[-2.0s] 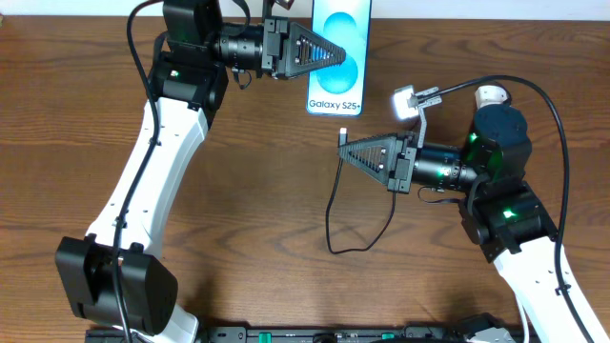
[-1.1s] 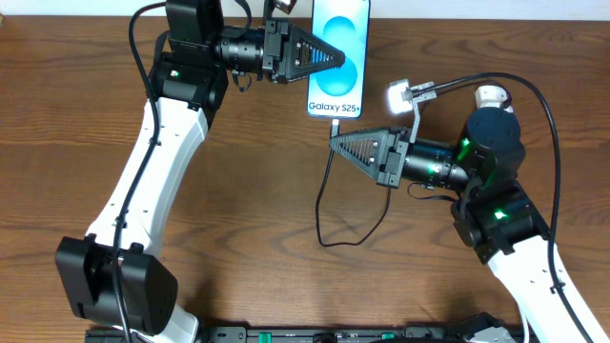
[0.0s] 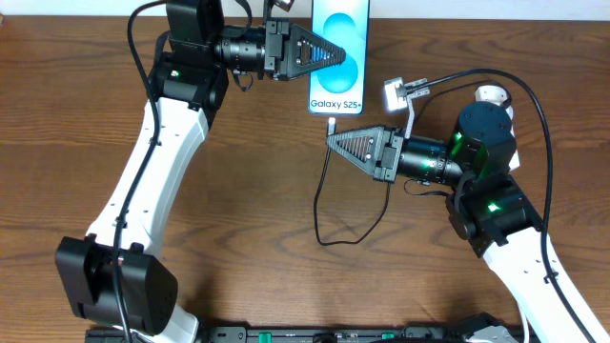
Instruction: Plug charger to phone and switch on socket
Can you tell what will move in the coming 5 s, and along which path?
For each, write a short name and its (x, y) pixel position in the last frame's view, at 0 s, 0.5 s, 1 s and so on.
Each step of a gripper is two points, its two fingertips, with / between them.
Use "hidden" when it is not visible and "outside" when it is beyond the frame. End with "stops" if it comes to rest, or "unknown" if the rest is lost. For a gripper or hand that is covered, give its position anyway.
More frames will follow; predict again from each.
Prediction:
robot's right gripper: (323, 144)/(323, 144) (323, 144)/(323, 144) (325, 143)/(325, 143) (325, 143)/(325, 143) (326, 142)/(326, 142) (326, 141)/(326, 141) (326, 140)/(326, 140) (326, 138)/(326, 138) (327, 137)/(327, 137) (327, 131)/(327, 131) (324, 126)/(340, 124)

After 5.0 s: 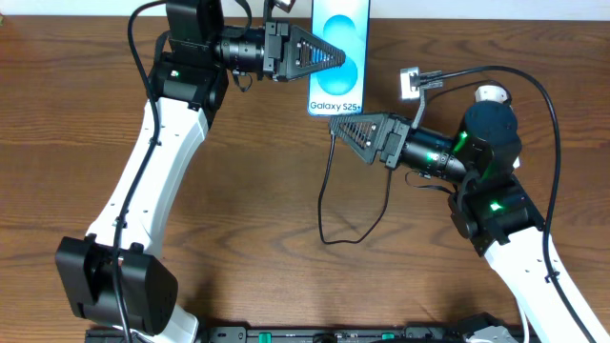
blue-screen Galaxy smartphone: (338, 56) (328, 86) (327, 113) (325, 140) (324, 146) (322, 148) (320, 155) stops
black charger cable: (391, 167) (392, 178) (395, 187) (397, 196) (399, 197) (401, 199) (403, 201) stops
robot's left gripper: (342, 57)/(342, 56) (330, 88)/(331, 87) (314, 132)/(316, 131) (327, 157)/(328, 157) (326, 146)/(327, 145) (325, 151)/(326, 151) (318, 156)/(325, 154) (307, 161)/(329, 156) (280, 168)/(314, 162) (240, 128)/(281, 126) (227, 114)/(271, 112)
robot's right gripper: (324, 126)/(340, 124) (331, 155)/(357, 160) (375, 166)/(410, 183) (386, 172)/(426, 189) (386, 171)/(426, 189) (386, 171)/(426, 188) (386, 171)/(426, 188) (387, 172)/(426, 189) (395, 180)/(438, 198) (400, 186)/(444, 203) (405, 177)/(448, 195)

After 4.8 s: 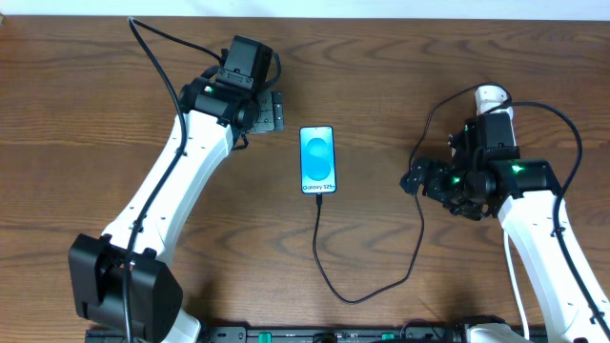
robot's right gripper: (405, 180)/(448, 199) (405, 180)/(448, 198) (405, 180)/(448, 198) (427, 141)/(479, 156) (517, 99)/(564, 128) (543, 102)/(581, 136) (525, 116)/(558, 149) (526, 123)/(556, 157) (521, 120)/(550, 153) (520, 121)/(547, 154) (518, 120)/(544, 155)

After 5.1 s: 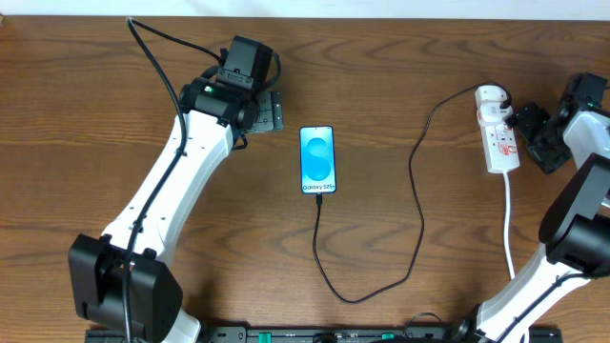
robot's right gripper: (518, 120)/(544, 155) (516, 119)/(544, 153) (515, 119)/(543, 153) (515, 120)/(543, 153) (512, 122)/(540, 155) (507, 132)/(541, 167) (510, 166)/(553, 205) (486, 238)/(530, 275) (481, 252)/(525, 289) (476, 236)/(525, 262) (448, 223)/(500, 225)

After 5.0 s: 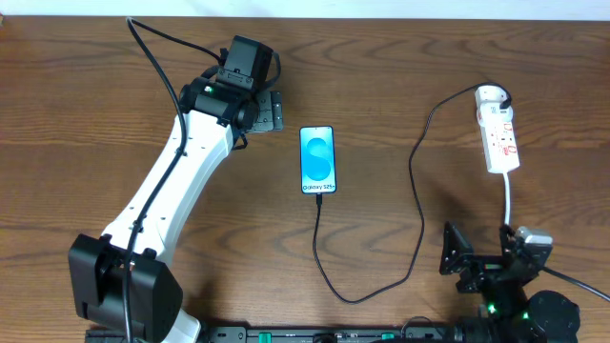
robot's left gripper: (225, 113)/(269, 111) (225, 113)/(269, 111) (225, 113)/(269, 111) (225, 113)/(269, 111) (225, 113)/(269, 111) (225, 113)/(269, 111) (224, 120)/(268, 119) (218, 149)/(262, 149) (230, 157)/(271, 172) (203, 181)/(246, 192) (192, 193)/(236, 198)
robot's right gripper: (448, 223)/(500, 225) (438, 199)/(491, 192) (430, 197)/(480, 189) stops

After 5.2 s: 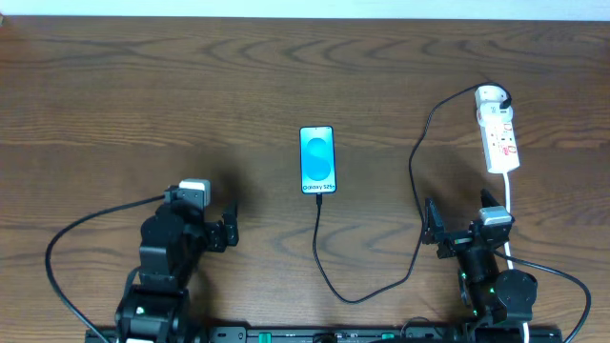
robot's left gripper: (193, 195)/(235, 200) (190, 198)/(233, 203) (185, 194)/(228, 198) (170, 194)/(215, 195) (164, 195)/(210, 194) stops

